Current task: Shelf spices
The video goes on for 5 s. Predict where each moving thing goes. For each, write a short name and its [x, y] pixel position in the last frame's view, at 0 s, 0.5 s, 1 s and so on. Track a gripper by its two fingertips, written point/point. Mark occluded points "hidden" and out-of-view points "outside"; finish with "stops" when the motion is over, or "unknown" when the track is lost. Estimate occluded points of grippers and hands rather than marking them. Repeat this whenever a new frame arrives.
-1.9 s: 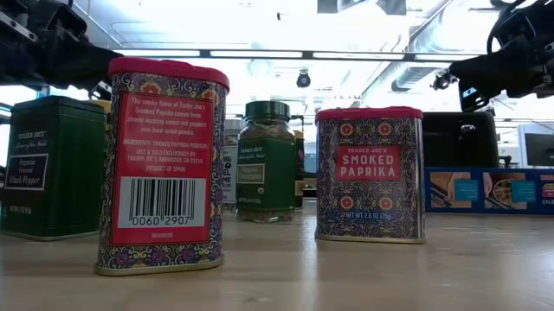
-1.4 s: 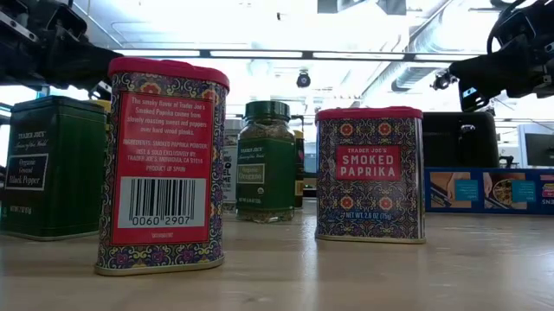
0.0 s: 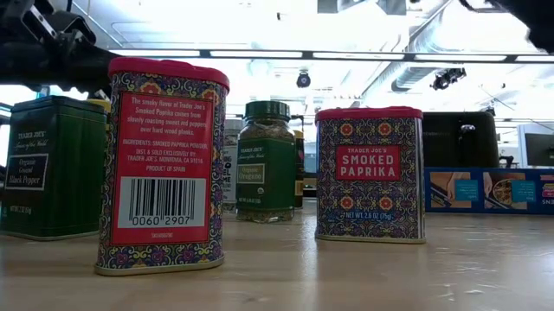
dark spice jar with yellow lid: [290, 169] [290, 169] [290, 169] [290, 169] [290, 169] [290, 169] [290, 169] [290, 169] [295, 152] [305, 124] [297, 141]
robot's right gripper: outside outside outside [290, 59]/[281, 76] [287, 110]/[274, 117] [281, 130]/[269, 131] [288, 141]/[274, 140] [288, 155]/[277, 154] [271, 122]/[270, 124] [295, 118]/[304, 123] [290, 137]/[299, 140]

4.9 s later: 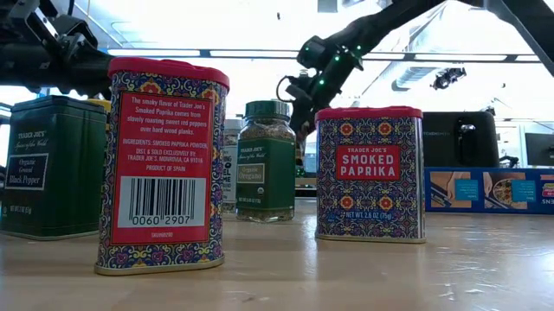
dark spice jar with yellow lid: [297, 141] [296, 143] [297, 111] [302, 129] [307, 148] [309, 156] stops
robot's right gripper: [289, 136]/[299, 139] [288, 137]/[297, 139] [288, 119]/[293, 121] [296, 146]/[301, 146] [298, 149]/[303, 149] [302, 150]/[306, 149] [302, 142]/[307, 141] [294, 101]/[297, 102] [270, 34]/[256, 50] [330, 38]/[311, 52] [348, 27]/[339, 53]

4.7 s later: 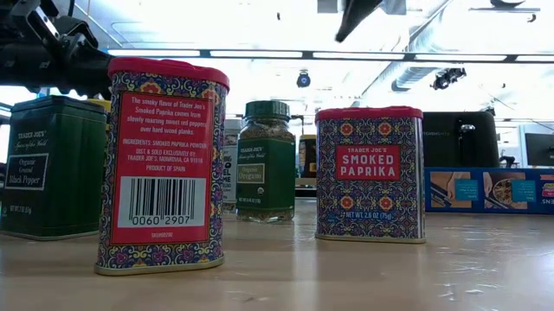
spice jar with yellow label: [99, 152] [99, 152] [99, 152] [99, 152] [99, 152] [99, 152] [99, 152] [99, 152] [99, 152] [99, 152] [97, 135]
robot's right gripper: [349, 29]/[339, 41] outside/[286, 36] outside/[155, 14] [92, 64]/[122, 87] [68, 75]/[98, 96] [60, 82]/[93, 102] [54, 76]/[89, 96] [67, 84]/[100, 100] [67, 100]/[101, 117] [75, 116]/[101, 128] [76, 76]/[97, 91]

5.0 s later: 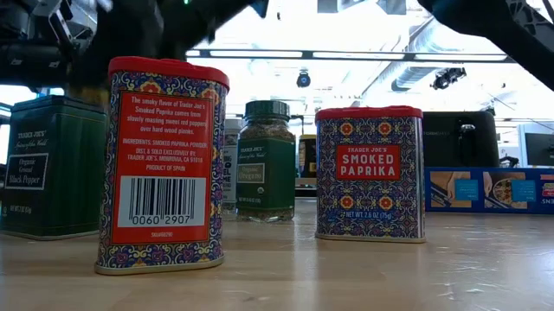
spice jar with yellow label: [97, 135] [171, 100] [242, 83] [289, 126] [301, 131] [309, 147] [309, 149] [310, 149] [312, 151] [316, 152] [318, 153]
robot's right gripper: [76, 76]/[97, 91] outside [238, 68]/[240, 74] [274, 119]/[276, 119] [287, 119]/[295, 120] [296, 136]/[305, 137] [295, 136]/[304, 138] [294, 137]/[303, 139] [296, 138]/[306, 140] [296, 137]/[306, 135] [298, 107]/[308, 106]

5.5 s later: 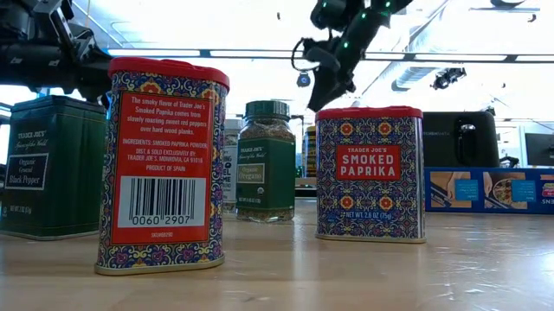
robot's left gripper: [144, 73]/[144, 73] [144, 73]/[144, 73] [144, 72]/[144, 71] [146, 69]/[146, 68] [132, 27]/[132, 26] [140, 23]/[140, 23] [117, 62]/[116, 60] [83, 115]/[55, 107] [111, 143]/[82, 142] [98, 149]/[74, 148] [149, 82]/[138, 76]
robot's right gripper: [309, 111]/[313, 113] [313, 128]/[313, 128] [308, 114]/[308, 114] [266, 49]/[266, 49] [177, 31]/[179, 32] [252, 77]/[253, 78] [290, 76]/[288, 76] [289, 73]/[288, 73] [289, 73]/[288, 73] [293, 75]/[291, 75] [331, 67]/[328, 66]

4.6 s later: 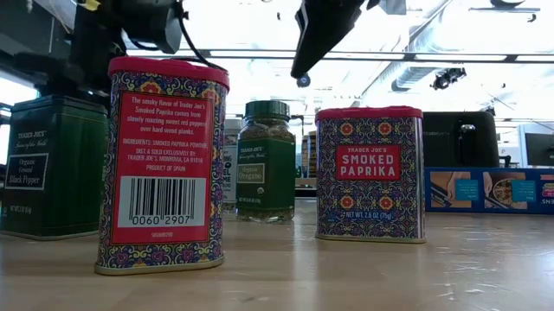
spice jar with gold lid: hidden [158, 79] hidden hidden hidden [289, 140] [288, 148] stops
robot's left gripper: [93, 145]/[71, 144] [167, 74]/[161, 68] [244, 120]/[240, 122] [258, 143]/[258, 144] [273, 137]/[275, 137] [284, 127]/[288, 125] [286, 134]/[290, 133] [275, 94]/[278, 88] [203, 46]/[204, 33] [139, 46]/[141, 31] [118, 43]/[119, 26]
robot's right gripper: [297, 76]/[295, 77] [342, 56]/[340, 55] [363, 28]/[364, 26] [370, 20]/[370, 18] [363, 13]/[364, 11] [356, 21]/[358, 18] [355, 21]/[358, 19] [342, 40]/[343, 38] [293, 80]/[294, 80] [267, 77]/[270, 79] [275, 112]/[282, 116]

